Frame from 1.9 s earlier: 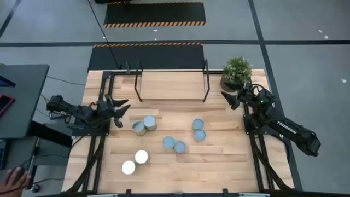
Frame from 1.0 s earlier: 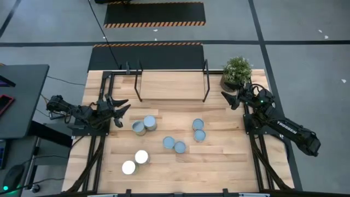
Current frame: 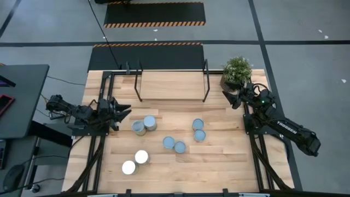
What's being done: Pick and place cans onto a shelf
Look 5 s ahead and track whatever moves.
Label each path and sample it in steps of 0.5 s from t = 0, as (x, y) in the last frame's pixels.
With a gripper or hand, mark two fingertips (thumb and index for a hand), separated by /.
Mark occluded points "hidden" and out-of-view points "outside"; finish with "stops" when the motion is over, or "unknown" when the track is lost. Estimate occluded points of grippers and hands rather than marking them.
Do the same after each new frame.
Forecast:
tin can with yellowish label: (139, 128) (139, 128) (139, 128) (139, 128) (140, 128) (141, 128) (142, 127) (146, 125) (155, 112) (156, 94) (157, 84)
robot's left gripper: (131, 107)/(132, 111) (137, 116)/(137, 122) (134, 118)/(135, 127) (130, 125)/(131, 137) (136, 125)/(139, 137) (140, 124)/(143, 136) (142, 126)/(144, 137) (141, 122)/(142, 133) (153, 105)/(154, 116) (159, 82)/(160, 92) (156, 80)/(157, 89)
robot's right gripper: (222, 90)/(225, 82) (225, 88)/(225, 82) (224, 92)/(224, 83) (222, 99)/(222, 87) (216, 102)/(217, 90) stops

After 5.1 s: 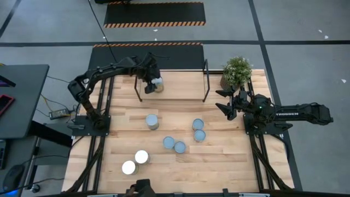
hand on the left: outside (135, 195)/(132, 189) (137, 196)/(137, 190) (136, 196)/(137, 187) (135, 195)/(137, 185) (137, 195)/(141, 187) (136, 195)/(141, 187) (135, 195)/(141, 186) outside outside outside
robot's left gripper: (156, 80)/(157, 89) (155, 79)/(156, 88) (158, 78)/(160, 88) (158, 79)/(159, 89) (158, 80)/(160, 90) (159, 83)/(160, 93) (160, 79)/(161, 92) (160, 77)/(161, 89) (164, 73)/(166, 86) (166, 75)/(169, 88) (171, 81)/(171, 95)

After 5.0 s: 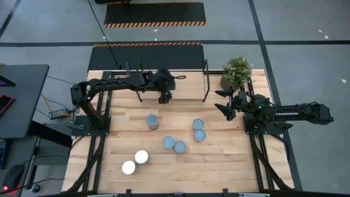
hand on the left: outside outside outside (145, 196)/(143, 189) (143, 194)/(139, 180) outside outside outside outside outside outside
robot's left gripper: (171, 80)/(171, 94) (167, 77)/(167, 90) (165, 75)/(165, 88) (159, 70)/(160, 83) (157, 66)/(157, 78) (156, 65)/(156, 78) (159, 72)/(159, 85) (153, 98)/(152, 112) (140, 111)/(142, 124) (140, 115)/(141, 128) (139, 116)/(142, 129)
robot's right gripper: (214, 104)/(215, 91) (215, 103)/(216, 91) (215, 103)/(215, 91) (215, 103)/(215, 91) (215, 103)/(215, 91) (215, 103)/(215, 91) (215, 103)/(215, 91) (213, 103)/(214, 91) (211, 105)/(211, 94) (195, 112)/(197, 99) (169, 118)/(170, 104)

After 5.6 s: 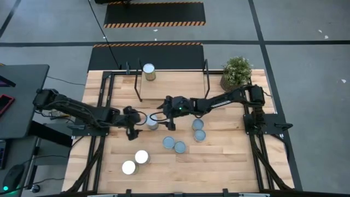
tin can with grey label: (152, 122) (152, 122) (152, 122) (152, 117) (151, 105) (149, 93) (148, 88) (148, 88) (148, 87) stops
robot's left gripper: (140, 118)/(143, 130) (143, 115)/(147, 127) (142, 112)/(147, 124) (142, 112)/(146, 124) stops
robot's right gripper: (158, 124)/(157, 109) (158, 127)/(157, 114) (153, 128)/(151, 116) (152, 121)/(151, 110) (146, 100)/(147, 89) (147, 93)/(148, 82) (145, 94)/(147, 84) (146, 92)/(148, 82) (146, 92)/(149, 80) stops

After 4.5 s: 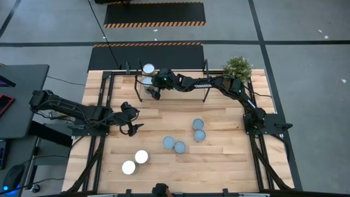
robot's left gripper: (140, 112)/(144, 124) (140, 112)/(144, 125) (144, 123)/(144, 136) (142, 123)/(143, 136) (141, 121)/(143, 134) (143, 125)/(143, 139) (135, 140)/(133, 155) (116, 160)/(119, 173) (115, 168)/(120, 181) (125, 158)/(132, 170) (133, 146)/(139, 159)
robot's right gripper: (147, 90)/(150, 78) (148, 92)/(151, 80) (156, 108)/(157, 95) (162, 130)/(162, 116) (173, 140)/(173, 125) (181, 139)/(182, 124) (174, 141)/(174, 125) (167, 143)/(164, 128) (165, 138)/(161, 122) (165, 134)/(161, 118) (166, 134)/(163, 119)

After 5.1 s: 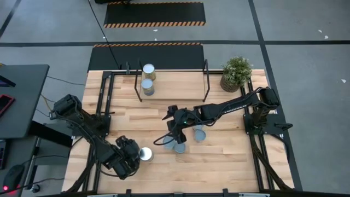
shiny can with greenish label: hidden hidden hidden hidden (159, 119) (164, 116) (167, 115) (167, 113) (163, 109) (163, 106) (164, 105)
robot's left gripper: (133, 146)/(139, 159) (134, 148)/(137, 160) (134, 136)/(136, 148) (150, 121)/(149, 132) (161, 112)/(160, 124) (165, 111)/(163, 122) (168, 110)/(166, 122) (167, 106)/(166, 120) (158, 101)/(160, 116) (154, 101)/(157, 117) (159, 102)/(162, 117)
robot's right gripper: (166, 136)/(162, 121) (166, 137)/(162, 122) (169, 128)/(166, 113) (174, 123)/(173, 108) (169, 123)/(168, 109) (167, 123)/(167, 109) (166, 122)/(166, 110) (166, 120)/(166, 108) (165, 116)/(165, 104) (163, 112)/(163, 100) (163, 112)/(163, 99)

